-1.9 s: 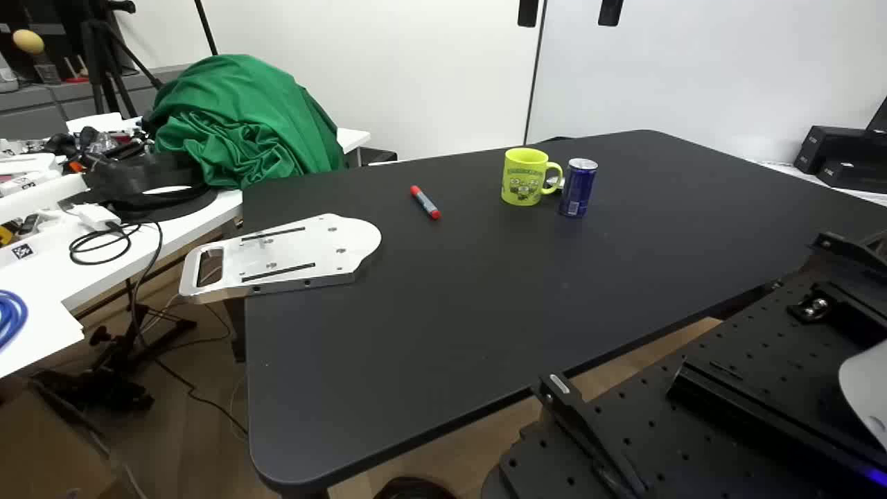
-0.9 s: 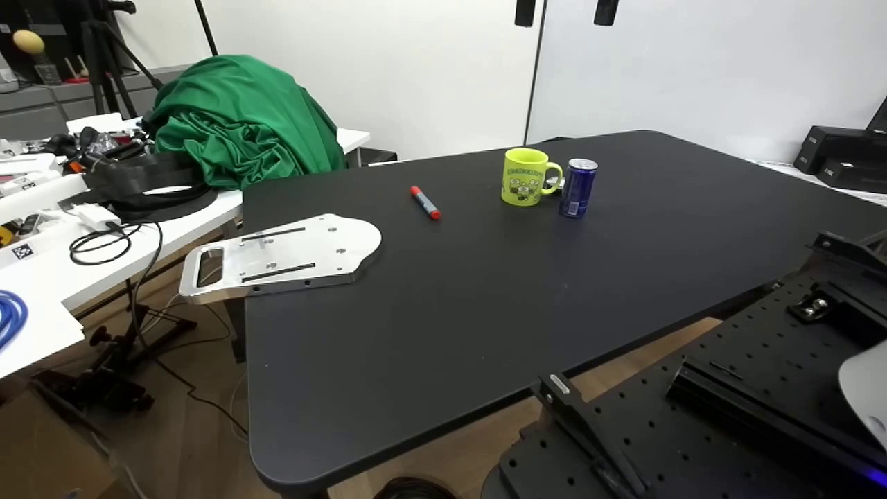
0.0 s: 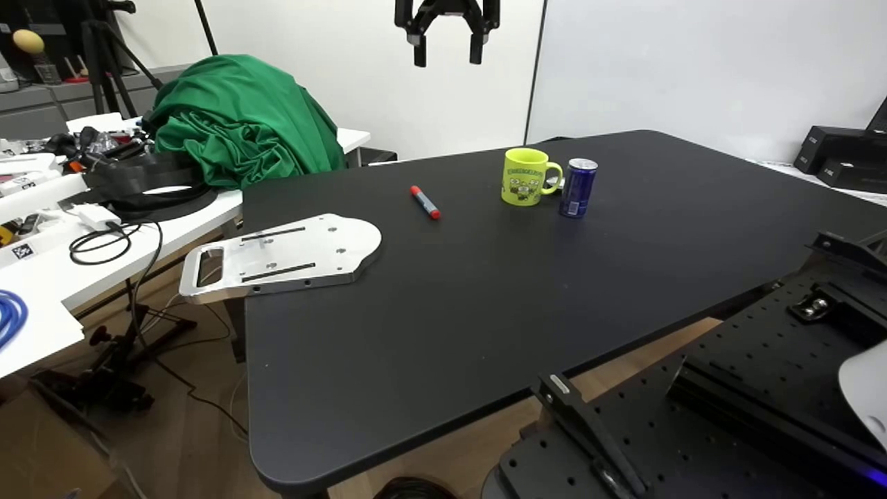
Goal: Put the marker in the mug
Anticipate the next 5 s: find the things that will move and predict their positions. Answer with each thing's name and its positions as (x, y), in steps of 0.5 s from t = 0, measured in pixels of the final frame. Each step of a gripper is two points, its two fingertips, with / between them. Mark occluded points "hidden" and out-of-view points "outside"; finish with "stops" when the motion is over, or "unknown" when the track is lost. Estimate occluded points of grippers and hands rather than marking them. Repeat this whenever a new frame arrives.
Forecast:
gripper: (472, 63)/(422, 66) (430, 92)/(385, 97) (416, 148)/(375, 153) (422, 178)/(383, 182) (429, 179)/(389, 183) (432, 185)/(393, 189) (421, 191)/(397, 194) (408, 183)/(406, 184) (415, 183)/(410, 184) (420, 185)/(399, 187) (423, 189)/(405, 191)

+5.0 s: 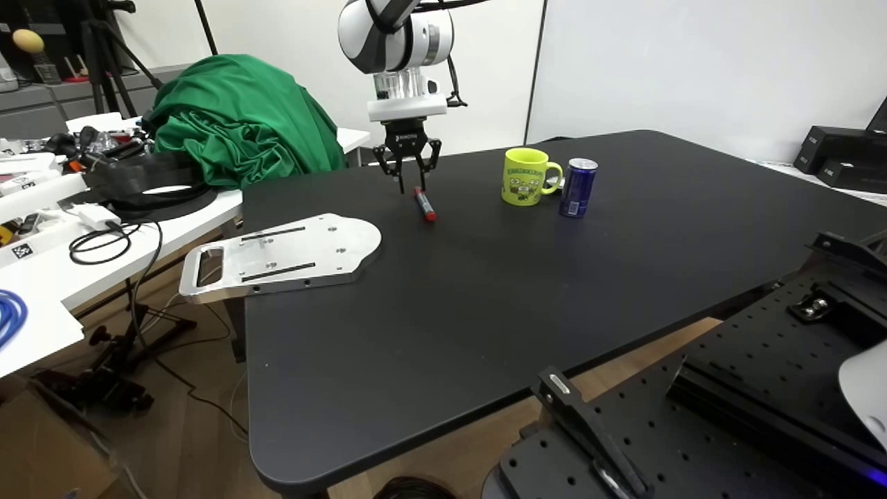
grey marker with red cap: (425, 204) (419, 205) (421, 202) (422, 163) (438, 103) (455, 65) (496, 83) (525, 97) (532, 101) (528, 110) (525, 121)
gripper: (423, 189)/(405, 191) (431, 193)/(410, 196) (426, 194)/(417, 195) (421, 157)/(412, 158) (444, 94)/(435, 95) (455, 46)/(446, 46) (497, 64)/(489, 63) (529, 80)/(520, 79) (534, 82)/(525, 80) (529, 91)/(521, 90) (528, 100)/(520, 99)

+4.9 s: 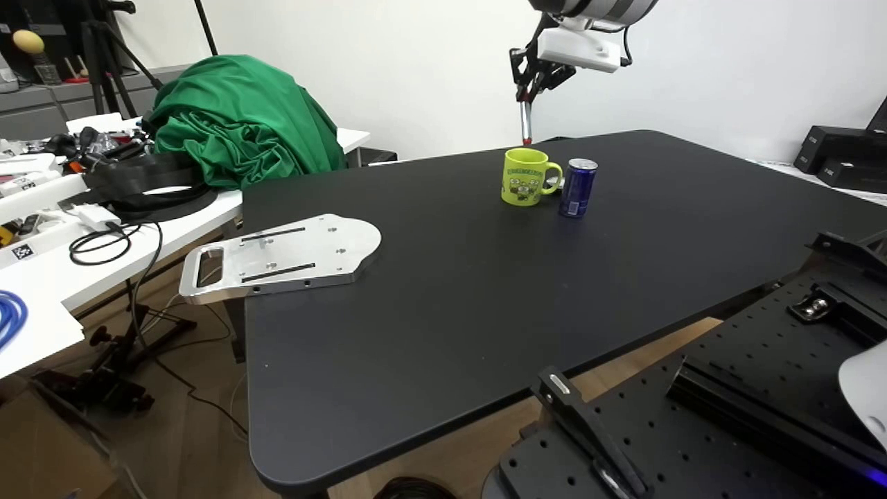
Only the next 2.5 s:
grey marker with red cap: (525, 119) (527, 134) (529, 147) (528, 153) (524, 165) (524, 165)
gripper: (528, 99)/(520, 97) (529, 115)/(520, 114) (530, 126)/(522, 126) (536, 127)/(521, 126) (545, 115)/(511, 115) (550, 124)/(512, 127)

